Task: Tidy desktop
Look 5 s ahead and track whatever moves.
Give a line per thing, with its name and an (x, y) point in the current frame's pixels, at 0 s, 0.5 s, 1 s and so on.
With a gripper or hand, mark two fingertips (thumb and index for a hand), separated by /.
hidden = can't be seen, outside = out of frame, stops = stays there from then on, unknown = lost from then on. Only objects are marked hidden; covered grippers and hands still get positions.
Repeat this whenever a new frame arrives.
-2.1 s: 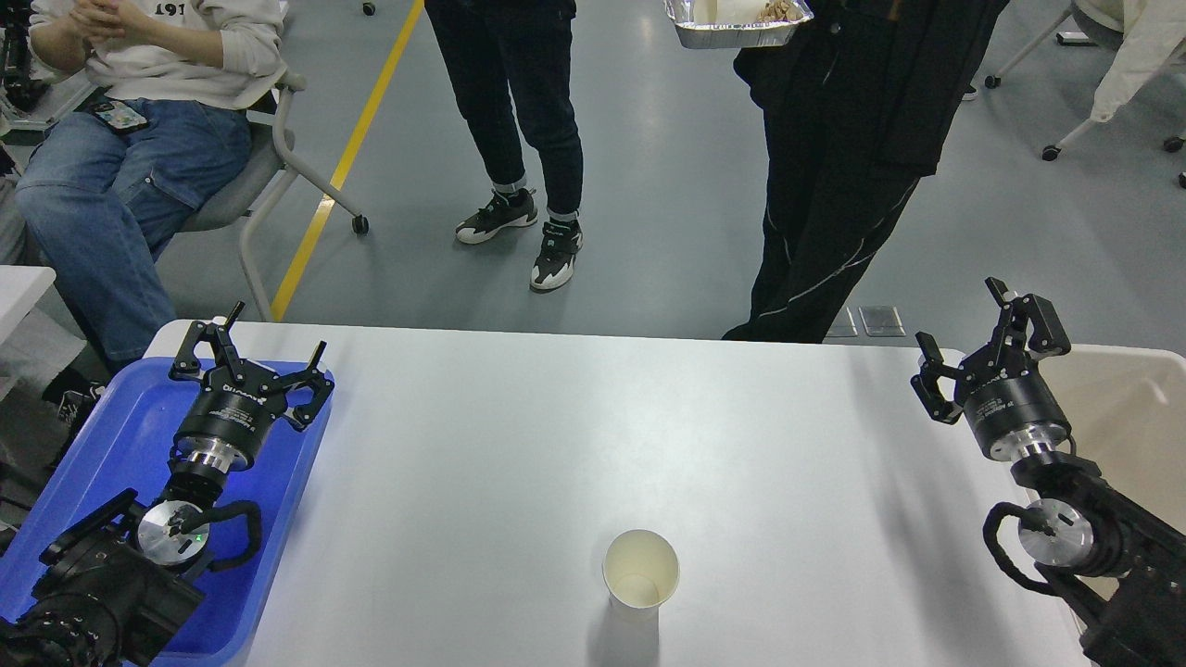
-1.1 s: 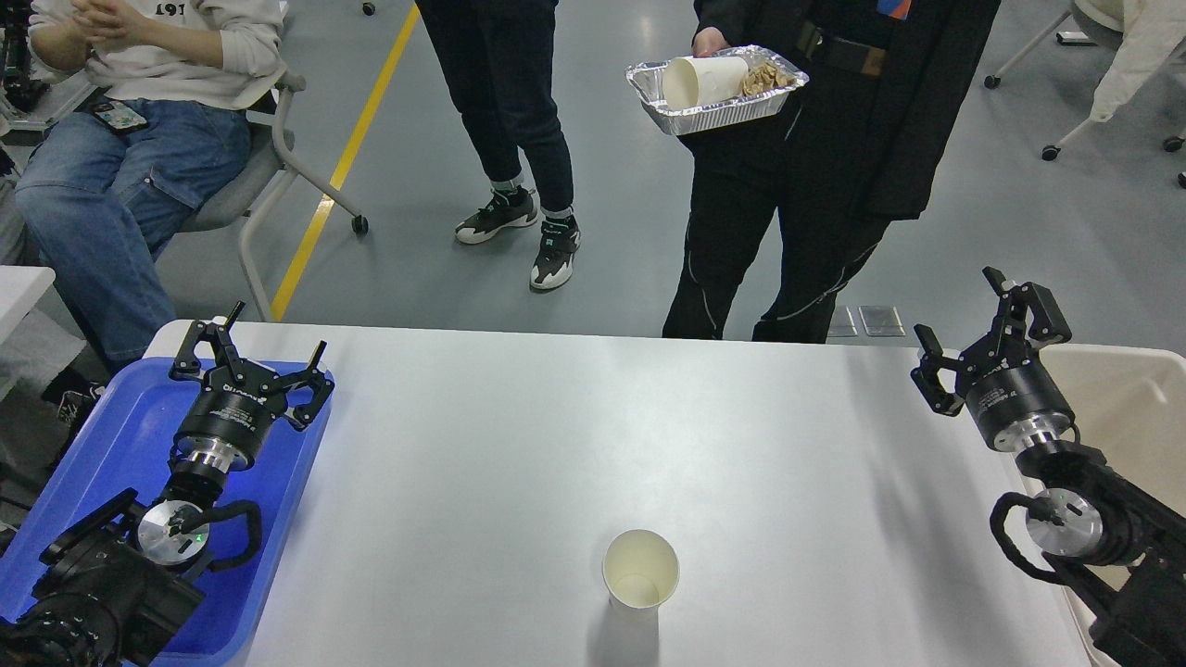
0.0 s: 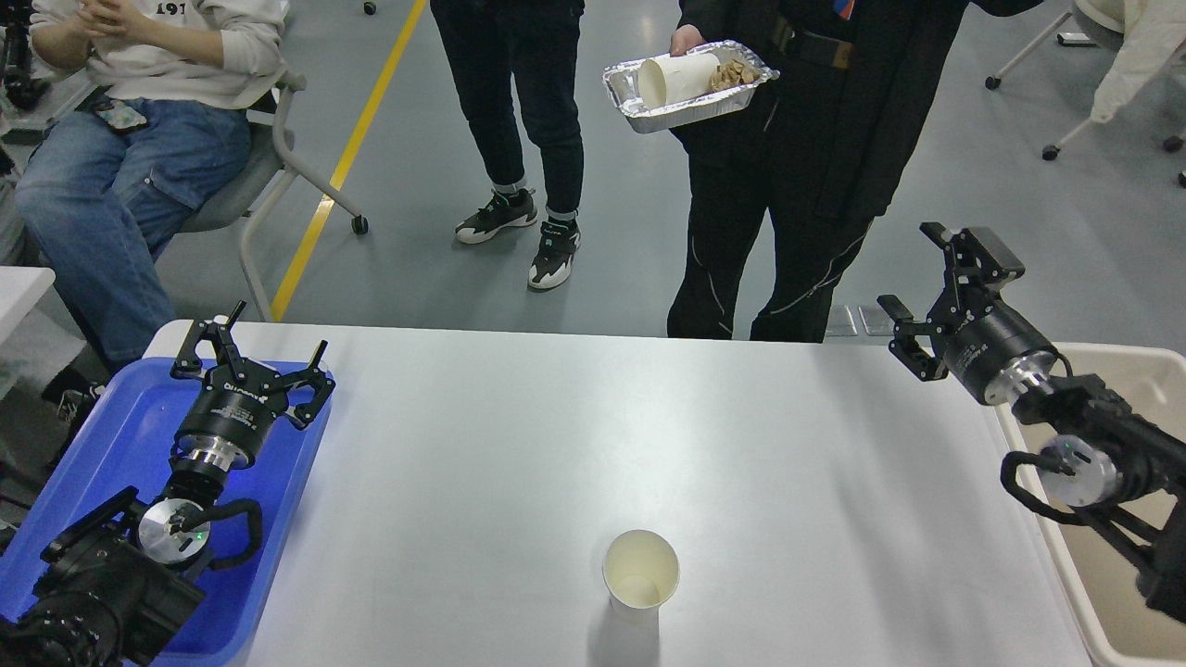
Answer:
white paper cup: (641, 572) (641, 572) (641, 572) (641, 572) (641, 572) (641, 572) (641, 572) (645, 571) (661, 567) (673, 539) (694, 456)
aluminium foil tray: (689, 87) (699, 93) (710, 100) (719, 104) (729, 101) (719, 97) (700, 101) (669, 97) (642, 98) stops
white paper cup: (676, 80) (693, 78) (711, 70) (718, 58) (722, 70) (715, 100) (675, 115) (634, 110) (608, 111) (602, 113) (613, 108)
crumpled brown paper: (732, 74) (743, 83) (754, 87) (760, 89) (775, 87) hidden hidden (699, 91) (673, 89) (667, 93) (678, 88)
hand of standing person on the left: (674, 52)/(693, 57) (680, 58)/(696, 65) (681, 62)/(696, 70) (685, 70)/(698, 76) (689, 67)/(704, 75) (685, 69)/(704, 72) (675, 77)/(692, 78) (641, 76)/(660, 74) (615, 79)/(635, 76) stops
hand of standing person on the right: outside outside (736, 35)/(734, 50) (742, 28)/(739, 45) (744, 43)/(735, 53) (742, 70)/(735, 86) (710, 70)/(702, 100) outside outside outside (673, 48)/(680, 63)
robot's right gripper: (941, 216)/(900, 282) (916, 176)/(889, 247) (885, 185)/(889, 245) (783, 295)/(815, 316) (686, 450)/(729, 425) (618, 530)/(658, 484) (621, 551)/(660, 500) (642, 547)/(655, 528) (655, 532)/(655, 532) (661, 501)/(661, 501) (684, 413)/(684, 413)

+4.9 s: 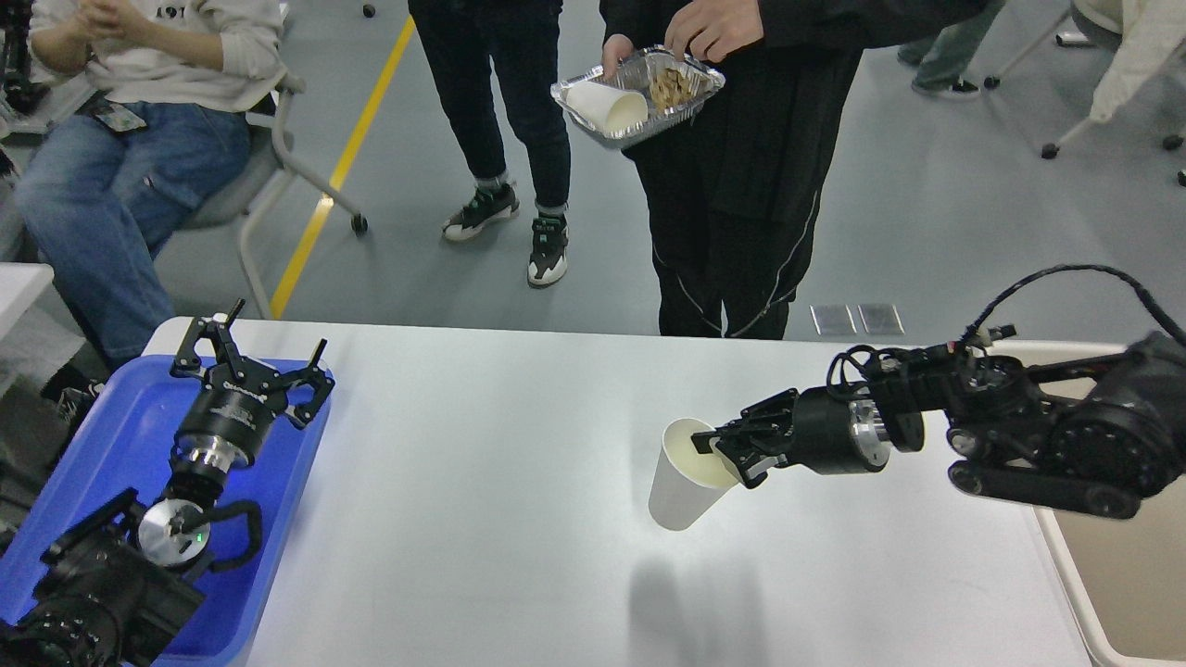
white paper cup: (691, 472) (709, 384) (769, 318) (895, 277) (1036, 263) (1118, 302) (1143, 399) (1150, 481) (1078, 540) hidden hidden
aluminium foil tray: (637, 98) (668, 100) (731, 102) (737, 102) (733, 97) (738, 107) (737, 116) (737, 111) (747, 111) (750, 113) (804, 111)
white paper cup: (608, 107) (637, 112) (706, 116) (726, 115) (722, 113) (724, 126) (718, 142) (717, 134) (732, 135) (734, 135) (800, 130)
crumpled brown paper: (673, 87) (706, 90) (749, 84) (730, 74) hidden hidden hidden hidden hidden (747, 85) (789, 90)
hand of standing person on the left: (608, 78)/(626, 76) (642, 82)/(657, 76) (700, 83)/(695, 82) (707, 88)/(685, 96) (703, 81)/(684, 90) (707, 92)/(689, 98) (706, 104)/(689, 106) (705, 98)/(688, 100) (719, 100)/(699, 100) (719, 102)/(700, 103) (772, 107)/(751, 125)
hand of standing person on the right: (669, 41)/(676, 56) (692, 76)/(701, 96) (746, 74)/(752, 95) (730, 66)/(732, 88) (725, 62)/(725, 78) (747, 63)/(743, 76) (758, 57)/(754, 72) (765, 62)/(761, 79) (762, 71)/(758, 91) (760, 67)/(756, 89) (865, 65)/(884, 78)
robot's right gripper: (681, 434)/(681, 434) (704, 322)/(704, 322) (759, 268)/(759, 268) (916, 230)/(916, 230) (1076, 229)/(1076, 229) (1174, 300)/(1174, 300) outside outside outside outside outside

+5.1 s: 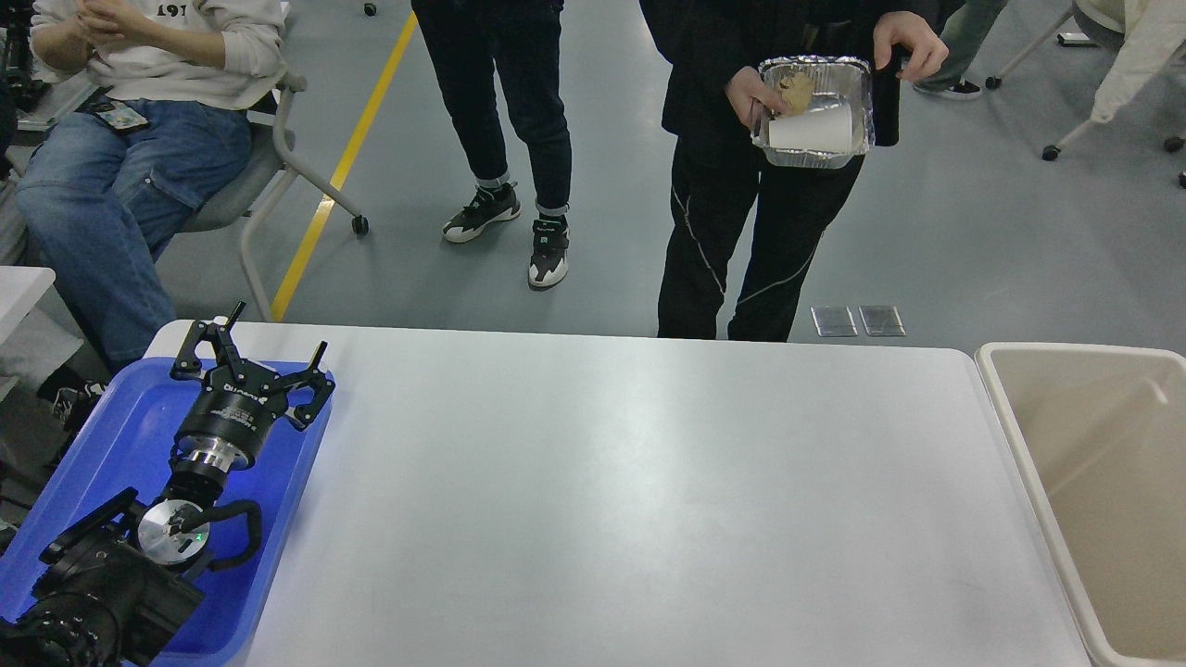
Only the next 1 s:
aluminium foil tray: (812, 111) (907, 128) (1034, 141)
white paper cup: (810, 130) (908, 150) (1027, 163)
crumpled brown paper: (795, 91) (879, 111) (1017, 117)
hand of standing person on the left: (780, 107)/(758, 128) (875, 117)/(849, 150) (1008, 128)/(971, 146)
hand of standing person on the right: (880, 65)/(902, 76) (942, 110)/(965, 127) (1127, 139)/(1114, 161)
robot's right gripper: outside (1096, 287)/(1044, 350) (974, 270)/(915, 322)

